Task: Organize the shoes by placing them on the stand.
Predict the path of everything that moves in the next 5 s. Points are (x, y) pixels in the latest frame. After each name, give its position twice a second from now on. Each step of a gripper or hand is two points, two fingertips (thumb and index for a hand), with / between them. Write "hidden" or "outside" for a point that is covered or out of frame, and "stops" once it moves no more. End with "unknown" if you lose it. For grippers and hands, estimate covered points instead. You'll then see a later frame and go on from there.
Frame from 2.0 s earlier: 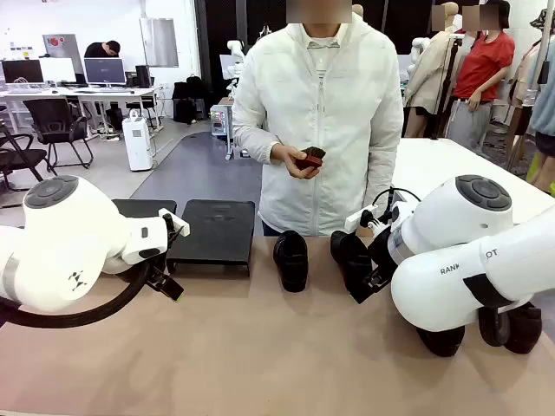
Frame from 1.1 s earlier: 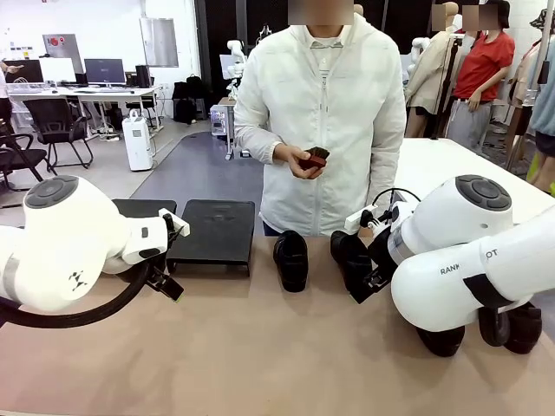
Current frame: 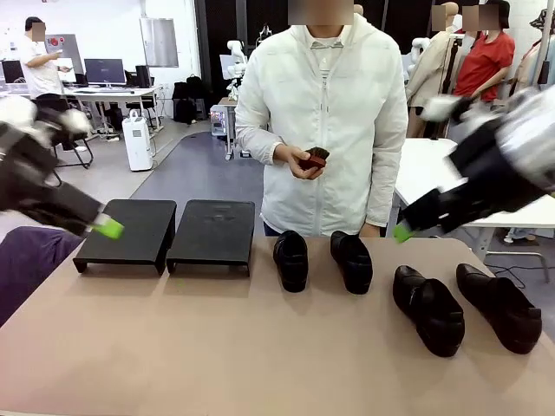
black leather loafer: (291, 260) (291, 260) (291, 260) (291, 260) (291, 260) (291, 260) (291, 260) (292, 251) (297, 205) (297, 188) (297, 186)
red-brown shoe brush: (315, 159) (312, 159) (310, 160) (308, 160) (305, 161) (303, 161) (301, 161) (298, 161) (286, 158) (278, 153) (278, 151)
hand on the left: (310, 156)/(317, 168) (307, 156)/(315, 169) (304, 157)/(312, 169) (302, 157)/(310, 170) (299, 157)/(307, 170) (297, 158)/(304, 171) (295, 159)/(303, 172) (292, 159)/(300, 171) (280, 155)/(289, 168) (271, 151)/(281, 163) (271, 148)/(282, 160)
hand on the right: (361, 242)/(368, 252) (350, 239)/(357, 252) (340, 237)/(345, 253) (330, 235)/(334, 253) (319, 232)/(323, 253) (309, 230)/(312, 253) (300, 244)/(310, 270) (299, 237)/(309, 263) (304, 193)/(311, 217) (306, 174)/(313, 200) (307, 172)/(314, 198)
robot's left gripper: (107, 231)/(80, 231) outside stops
robot's right gripper: (434, 232)/(391, 238) (436, 232)/(393, 237) (436, 232)/(393, 237) (436, 232)/(393, 237) (458, 225)/(412, 226) outside/(520, 266) outside/(515, 274) (527, 276)/(478, 276) (493, 285)/(452, 282) (476, 292)/(438, 287) (470, 309)/(432, 305)

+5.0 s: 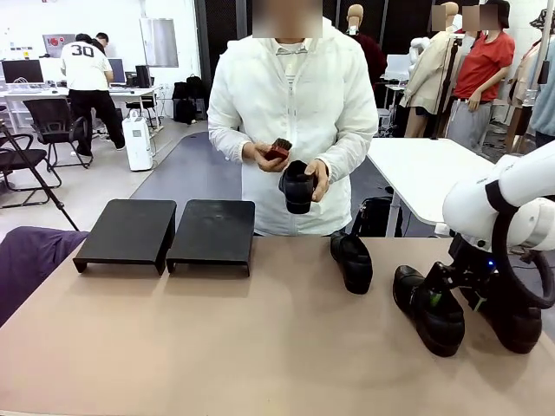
black leather shoe with strap: (429, 309) (429, 309) (429, 309) (432, 307) (470, 272) (492, 227) (451, 242) (402, 249) (416, 248) (444, 245) (333, 280)
black leather loafer: (297, 186) (300, 182) (304, 179) (306, 179) (307, 181) (307, 183) (303, 215) (298, 252) (297, 261) stops
red-brown shoe brush: (278, 151) (290, 159) (293, 157) (291, 159) (281, 141) (288, 142) (291, 145) (294, 149) (298, 150) stops
hand on the left: (271, 148)/(282, 160) (286, 156)/(305, 151) (289, 154)/(308, 148) (288, 156)/(307, 150) (277, 140)/(289, 149) (285, 140)/(297, 149) (288, 143)/(299, 153) (290, 147)/(301, 158) (294, 149)/(304, 159) stops
hand on the right: (307, 172)/(314, 198) (310, 167)/(317, 195) (316, 165)/(323, 193) (317, 164)/(325, 192) (318, 166)/(326, 195) (318, 169)/(325, 197) (313, 202)/(321, 229) (308, 242)/(316, 266) (318, 227)/(318, 250) (331, 198)/(323, 220) (337, 227)/(344, 238)
robot's right gripper: (470, 309)/(432, 305) (466, 316)/(431, 312) (453, 314)/(438, 313) (448, 305)/(446, 305) (492, 268)/(490, 268) (516, 234)/(513, 233) (483, 251)/(480, 250) (407, 251)/(405, 251) outside (537, 248)/(534, 247) (356, 280)/(354, 279)

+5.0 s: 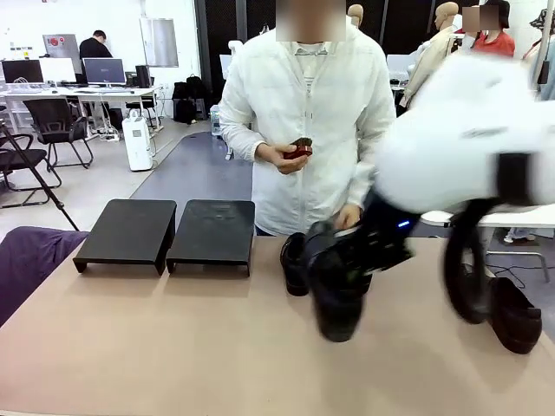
black leather shoe with strap: (333, 280) (282, 308) (268, 327) stops
black leather loafer: (352, 261) (352, 261) (352, 261) (352, 261) hidden hidden hidden (323, 176) (323, 176) (325, 176) (334, 175)
red-brown shoe brush: (299, 149) (293, 148) (292, 148) (297, 149) (304, 150) (311, 150) (301, 149) (290, 148) (289, 146) (306, 150) (323, 151)
hand on the left: (296, 148)/(307, 157) (290, 146)/(301, 156) (290, 147)/(301, 156) (294, 147)/(305, 157) (301, 148)/(312, 157) (308, 148)/(319, 158) (297, 147)/(308, 157) (287, 147)/(298, 155) (285, 144)/(296, 154) (303, 147)/(320, 146) (318, 148)/(336, 142)
hand on the right: (337, 227)/(344, 238) outside outside outside outside outside outside (332, 161)/(342, 189) (334, 161)/(342, 190) (335, 161)/(344, 190) (345, 160)/(353, 189)
robot's right gripper: (356, 280)/(354, 279) (290, 314)/(288, 313) (284, 325)/(281, 324) (285, 326)/(264, 317) (367, 280)/(327, 255) (313, 341)/(267, 332) (323, 317)/(281, 308) (506, 259)/(458, 229) outside outside outside

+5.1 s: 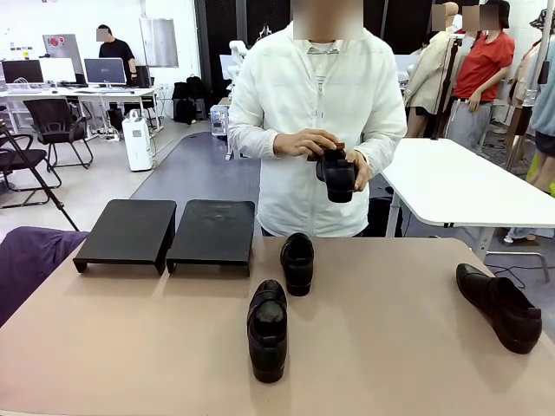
black leather shoe with strap: (267, 330) (267, 330) (267, 330) (267, 330) (267, 330) (267, 330) (267, 330) (267, 330) (267, 330) (244, 317) (191, 288)
black leather loafer: (336, 174) (342, 174) (347, 175) (350, 173) (353, 167) (351, 164) (349, 162) (346, 160) stops
red-brown shoe brush: (326, 152) (330, 151) (332, 151) (334, 150) (338, 145) (338, 143) (336, 141) (332, 139) stops
hand on the left: (321, 147)/(339, 142) (326, 147)/(345, 144) (328, 147)/(348, 145) (330, 145)/(348, 143) (334, 141)/(351, 137) (334, 139)/(352, 135) (334, 136)/(352, 133) (328, 134)/(346, 128) (322, 131)/(339, 123) stops
hand on the right: (348, 159)/(356, 189) (354, 159)/(362, 189) (359, 159)/(368, 190) (362, 157)/(371, 188) (366, 151)/(373, 182) (364, 149)/(371, 179) (362, 146)/(369, 176) (359, 143)/(367, 174) (356, 140)/(364, 172) (358, 138)/(367, 170) (359, 140)/(369, 171)
robot's left gripper: outside (166, 295)/(132, 289) (314, 313)/(263, 311) (305, 328)/(255, 320) (320, 312)/(278, 304) (310, 323)/(267, 317) (312, 325)/(271, 321) (302, 329)/(280, 327) (288, 331)/(286, 331) (282, 322)/(280, 322) (217, 289)/(215, 288)

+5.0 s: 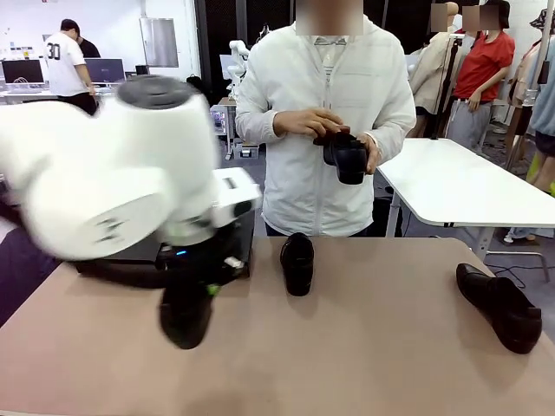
black leather shoe with strap: (191, 288) (153, 302) (164, 285) (157, 230) (177, 218) (181, 220) (185, 224) stops
robot's left gripper: (217, 289)/(215, 288) (170, 305)/(168, 305) (179, 297)/(177, 297) (171, 225)/(169, 225) (190, 218)/(189, 217) (193, 217)/(192, 216) (202, 215)/(190, 215) (212, 206)/(184, 204) (211, 217)/(170, 217) (157, 253)/(114, 269) (73, 180)/(52, 217)

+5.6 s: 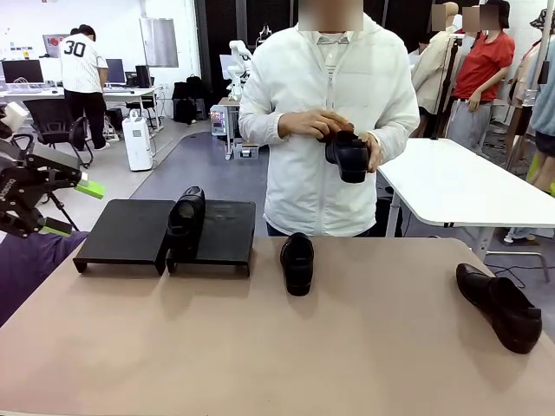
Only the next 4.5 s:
hand on the left: (330, 129)/(349, 123) (330, 129)/(349, 123) (330, 129)/(349, 123) (330, 129)/(349, 122) (329, 129)/(347, 122) (329, 129)/(348, 123) (328, 130)/(347, 123) (327, 130)/(345, 124) (323, 129)/(341, 122) (319, 127)/(336, 120)
robot's right gripper: outside outside outside/(526, 246) outside/(539, 265) (550, 296)/(497, 288) (529, 298)/(479, 292) (524, 306)/(476, 301) (517, 307)/(472, 306) (511, 307)/(476, 308) (497, 310)/(484, 311)

